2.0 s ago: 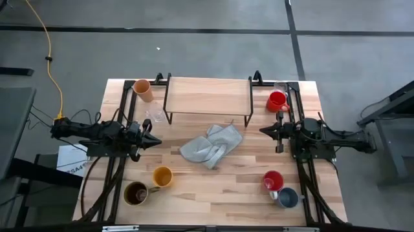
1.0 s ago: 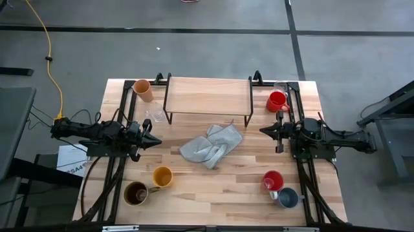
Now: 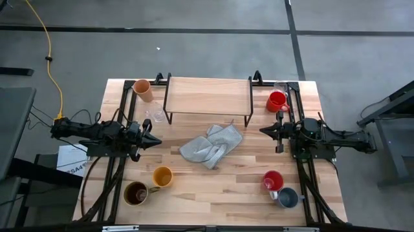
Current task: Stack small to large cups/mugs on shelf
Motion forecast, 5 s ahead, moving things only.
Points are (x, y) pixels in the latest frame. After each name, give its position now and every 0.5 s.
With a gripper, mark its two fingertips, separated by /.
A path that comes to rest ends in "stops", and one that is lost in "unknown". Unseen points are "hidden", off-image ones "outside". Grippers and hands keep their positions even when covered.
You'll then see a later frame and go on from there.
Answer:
robot's left gripper: (161, 143)/(161, 143) (161, 143)/(161, 143) (161, 143)/(161, 143) (161, 143)/(161, 143) (161, 143)/(161, 143) (161, 143)/(161, 143) (152, 133)/(151, 133) (146, 112)/(146, 112) (154, 103)/(154, 103) (148, 82)/(148, 82) (141, 84)/(146, 85)
robot's right gripper: (259, 130)/(259, 130) (259, 130)/(259, 130) (261, 129)/(261, 129) (303, 103)/(303, 103) (265, 103)/(265, 103) (253, 103)/(253, 103) stops

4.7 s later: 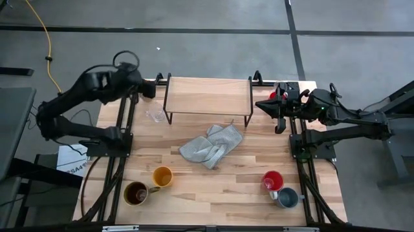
robot's left gripper: (144, 81)/(145, 81) (142, 83)/(150, 86) (145, 92)/(153, 94) (146, 88)/(154, 90) (143, 87)/(152, 88) (144, 86)/(152, 86) (145, 88)/(153, 88) (148, 89)/(151, 89) stops

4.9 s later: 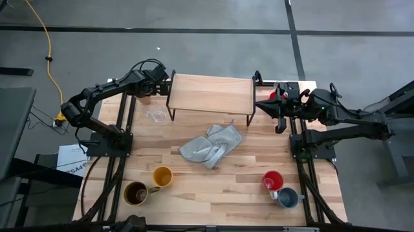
terracotta cup: (143, 92) (144, 87) (143, 77) (158, 69) (173, 61) (180, 73) stops
robot's left gripper: (149, 91)/(149, 91) (150, 86)/(150, 86) (150, 78)/(150, 78) (150, 55)/(150, 55) (177, 57)/(177, 57) (185, 76)/(185, 76) (185, 72)/(185, 72) (183, 74)/(183, 74) (184, 74)/(185, 75) (182, 70)/(187, 73) (179, 55)/(186, 59)

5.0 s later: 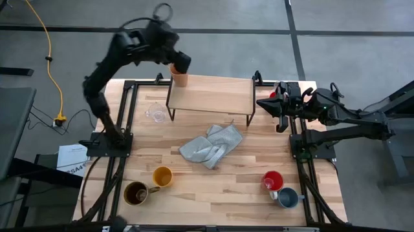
robot's left gripper: (179, 55)/(186, 59) (177, 67)/(182, 75) (178, 107)/(178, 116) (155, 119)/(149, 128) (159, 115)/(156, 124) (173, 130)/(170, 138) (169, 147)/(169, 156) (163, 162)/(162, 171) (163, 163)/(162, 172) stops

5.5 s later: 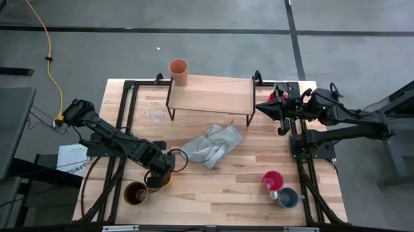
yellow cup: (162, 177) (162, 178) (179, 164) (192, 149) (201, 137) (204, 129) (204, 113) (187, 88) (180, 90) (175, 92) (176, 91)
robot's left gripper: (164, 168)/(164, 169) (164, 169)/(164, 169) (177, 153)/(177, 153) (187, 142)/(187, 142) (191, 119)/(191, 119) (191, 116)/(191, 116) (191, 103)/(191, 103) (173, 80)/(173, 80) (170, 84)/(170, 84) (165, 86)/(165, 86) (166, 86)/(167, 86)

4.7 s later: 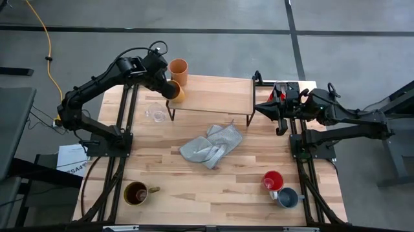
robot's left gripper: (166, 87)/(166, 87) (166, 84)/(169, 86) (167, 82)/(172, 85) (165, 79)/(172, 83) (165, 64)/(170, 68) (175, 90)/(173, 98) (181, 114)/(177, 123) stops
robot's right gripper: (254, 107)/(254, 107) (254, 107)/(254, 107) (254, 107)/(254, 107) (254, 107)/(254, 107) (254, 107)/(254, 107) (254, 107)/(254, 107) (254, 106)/(254, 106) (254, 106)/(254, 106) (254, 109)/(254, 107) (261, 135)/(261, 130) (276, 159)/(279, 155)

